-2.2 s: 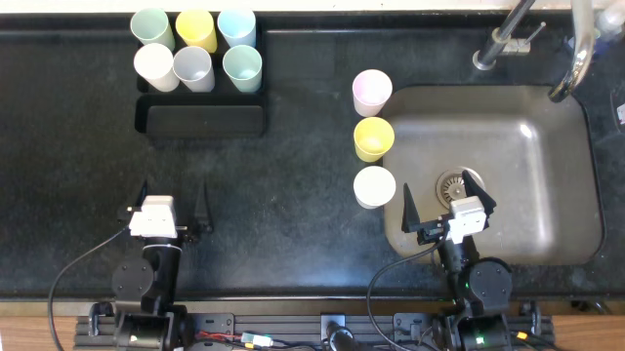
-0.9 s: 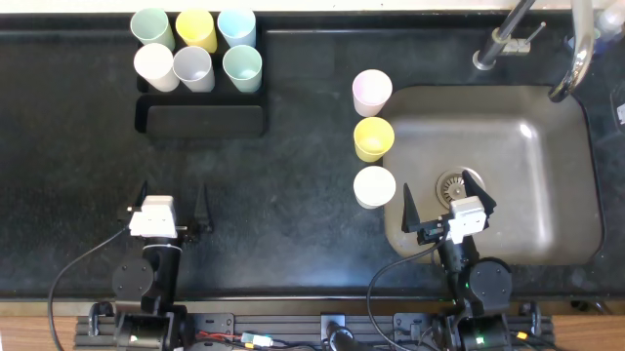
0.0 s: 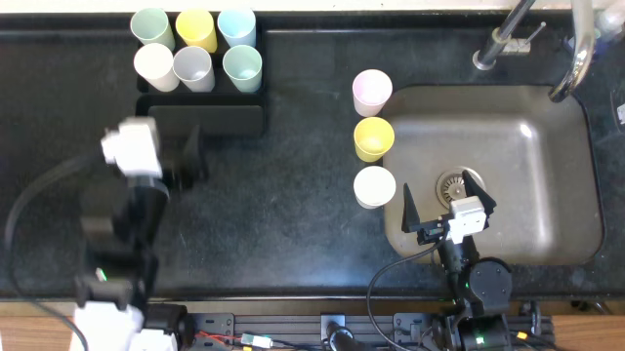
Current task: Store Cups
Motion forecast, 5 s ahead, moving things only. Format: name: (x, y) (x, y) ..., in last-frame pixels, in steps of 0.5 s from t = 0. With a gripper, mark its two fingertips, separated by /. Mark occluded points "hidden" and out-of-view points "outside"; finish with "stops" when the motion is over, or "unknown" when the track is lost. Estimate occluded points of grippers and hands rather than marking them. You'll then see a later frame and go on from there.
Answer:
pink cup: (372, 93) (372, 93) (372, 93) (372, 93) (371, 87) (350, 64) (229, 76) (137, 93) (149, 99) stops
left gripper: (131, 123)/(198, 124) (225, 103)/(280, 106) (319, 84)/(362, 88) (346, 90)/(364, 93) (351, 86)/(357, 87) (329, 63)/(334, 65) (208, 78)/(213, 78) (118, 97)/(123, 96) (130, 102)/(135, 101) (133, 104)/(139, 103) (124, 102)/(146, 98)

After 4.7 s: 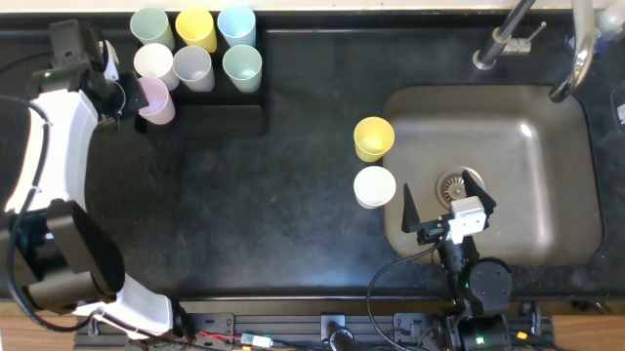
yellow cup: (373, 139) (373, 139) (373, 139) (374, 139) (376, 138) (351, 120) (229, 67) (181, 99) (191, 104) (191, 106) (192, 110)
left gripper: (133, 104)/(139, 102) (118, 101)/(150, 94) (171, 89)/(222, 85) (289, 91)/(334, 96) (332, 117)/(354, 122) (329, 122)/(335, 124) (206, 89)/(212, 91) (169, 117)/(174, 118) (180, 119)/(185, 121) (179, 120)/(187, 123) (170, 120)/(191, 126)

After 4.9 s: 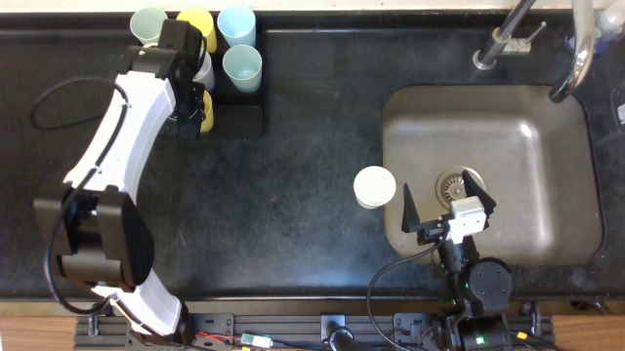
left gripper: (175, 121)/(191, 128) (153, 116)/(188, 120) (130, 112)/(185, 113) (128, 126)/(192, 128) (155, 170)/(213, 176) (162, 178)/(217, 183) stops
right gripper: (405, 182)/(464, 170) (405, 182)/(464, 170) (405, 182)/(464, 170) (405, 182)/(464, 170) (405, 182)/(464, 170) (405, 182)/(464, 170) (405, 182)/(464, 170) (406, 182)/(464, 170) (406, 175)/(467, 167) (390, 176)/(452, 173) (385, 179)/(414, 178)

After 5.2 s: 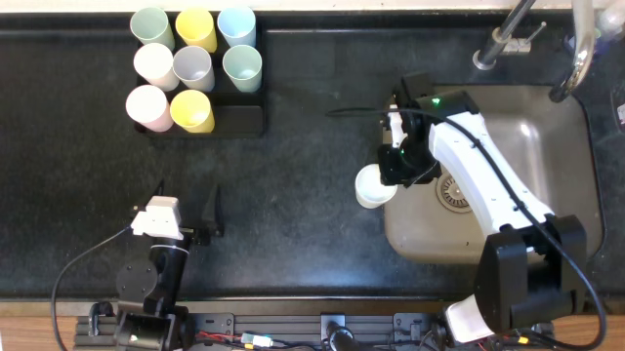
white cup: (376, 186) (316, 136) (257, 86) (254, 102) (250, 106) (245, 106) (240, 106) (235, 106) stops
right gripper: (390, 177)/(396, 176) (333, 134)/(339, 132) (276, 90)/(282, 88) (266, 105)/(271, 103) (262, 108)/(268, 106) (256, 108)/(263, 106) (253, 101)/(271, 97) (251, 94)/(280, 87) (268, 96)/(309, 88) (365, 138)/(418, 129) (407, 163)/(465, 154)

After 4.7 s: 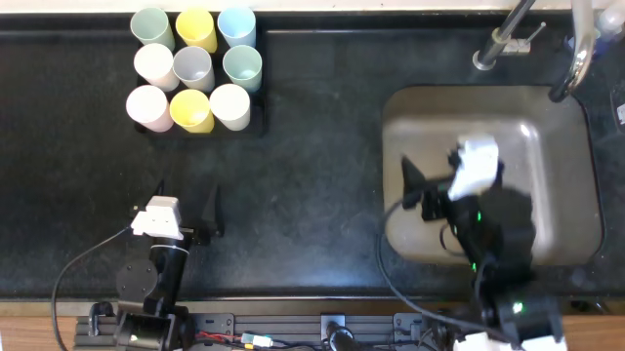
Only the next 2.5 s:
right gripper: (403, 155)/(462, 145) (409, 167)/(467, 160) (414, 177)/(472, 173) stops

